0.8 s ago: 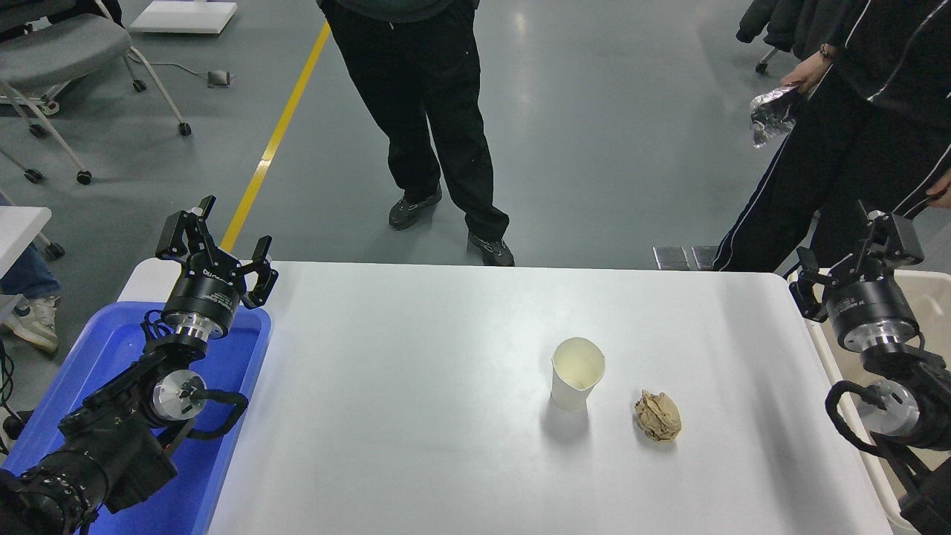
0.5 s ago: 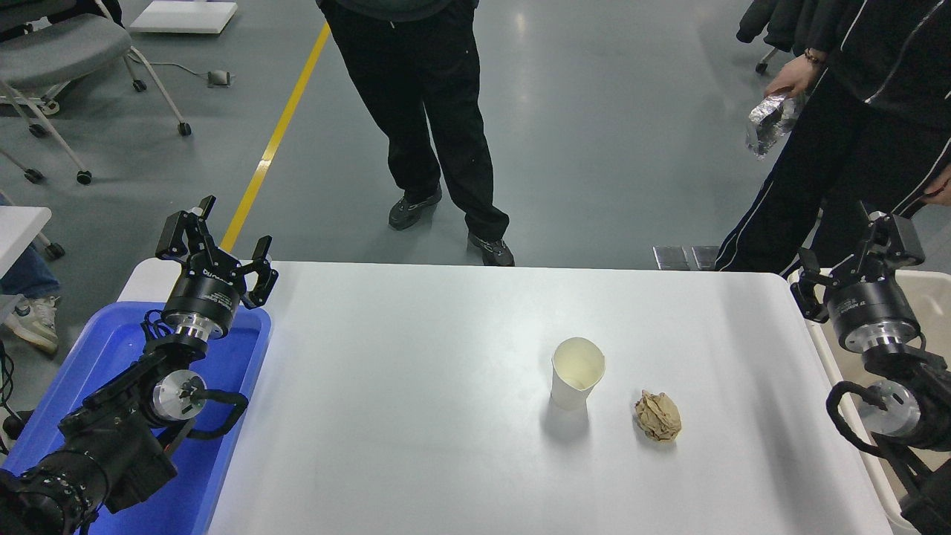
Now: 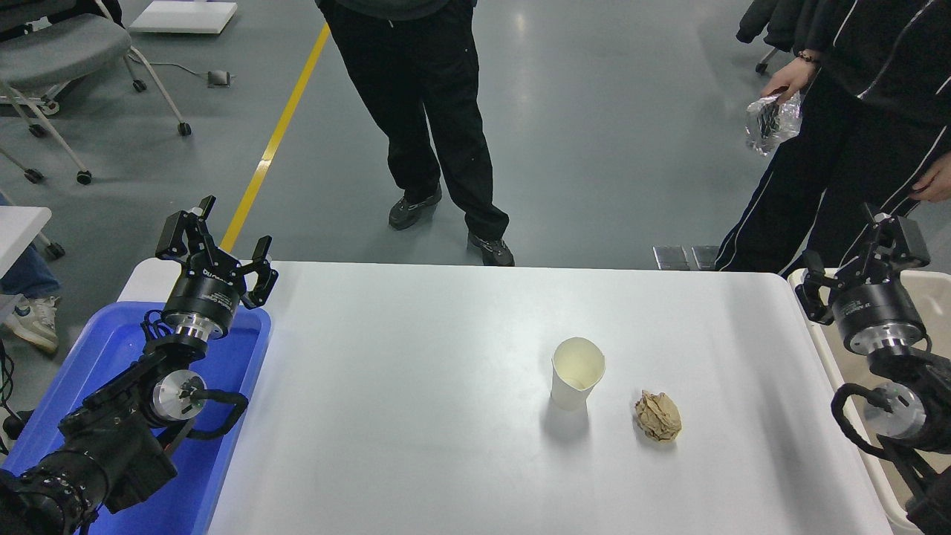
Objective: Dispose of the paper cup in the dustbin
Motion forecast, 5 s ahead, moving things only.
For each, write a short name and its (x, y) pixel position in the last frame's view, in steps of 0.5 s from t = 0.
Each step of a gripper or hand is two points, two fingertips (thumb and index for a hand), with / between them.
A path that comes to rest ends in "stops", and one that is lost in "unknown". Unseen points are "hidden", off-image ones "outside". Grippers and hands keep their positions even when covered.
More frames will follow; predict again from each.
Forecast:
white paper cup: (576, 372) (576, 372) (576, 372) (576, 372) (576, 372) (576, 372) (576, 372) (576, 372) (576, 372) (578, 364) (579, 336)
silver foil tray: (773, 122) (784, 124) (855, 135) (872, 139) (861, 135) (860, 134) (861, 137) stops
left hand: (779, 101)/(762, 97) (783, 107)/(765, 105) (827, 122)/(816, 135) (836, 122)/(826, 142) (827, 115)/(818, 138) (825, 112)/(815, 135) (823, 114)/(810, 137) (821, 115)/(809, 140) (820, 116)/(809, 140) (825, 120)/(807, 131) (817, 117)/(801, 128)
right hand: (914, 187)/(912, 198) (916, 185)/(914, 196) (923, 155)/(905, 178) (916, 146)/(898, 169) (904, 148)/(891, 168) (903, 150)/(888, 170) stops
robot's right gripper: (871, 201)/(814, 243) (874, 201)/(817, 243) (855, 188)/(802, 232) (776, 128)/(748, 181) (630, 156)/(658, 190) (589, 252)/(635, 250) (552, 317)/(598, 309) (566, 353)/(610, 347) (583, 360)/(583, 360) (585, 360)/(585, 360) (585, 338)/(585, 338)

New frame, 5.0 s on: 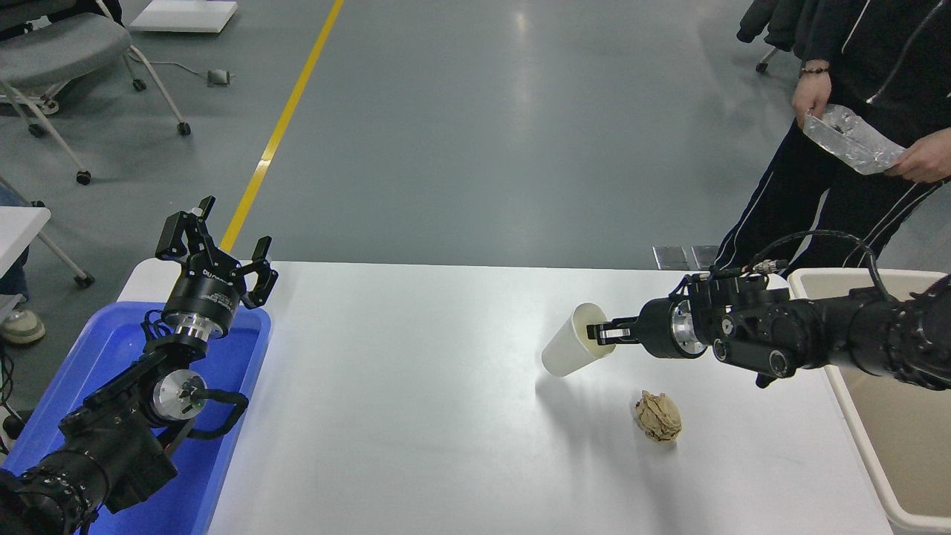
white paper cup: (578, 339) (626, 221) (694, 140) (750, 120) hidden (936, 352) (922, 364) hidden hidden hidden hidden
left hand: (817, 117)/(801, 128) (818, 118)/(798, 122) (819, 117)/(798, 119) (820, 116)/(800, 117) (818, 119)/(798, 114) (817, 119)/(798, 114) (814, 120)/(794, 114) (815, 119)/(794, 114) (812, 122)/(792, 114) (810, 122)/(791, 114) (803, 122)/(785, 116)
right hand: (902, 155)/(886, 174) outside outside outside (892, 153)/(896, 167) (892, 153)/(896, 166) (889, 151)/(894, 165) stops
robot's right gripper: (585, 339)/(585, 339) (608, 243)/(608, 243) (695, 135)/(695, 135) (896, 142)/(896, 142) outside outside outside (939, 340)/outside outside outside (945, 17)/(890, 89)

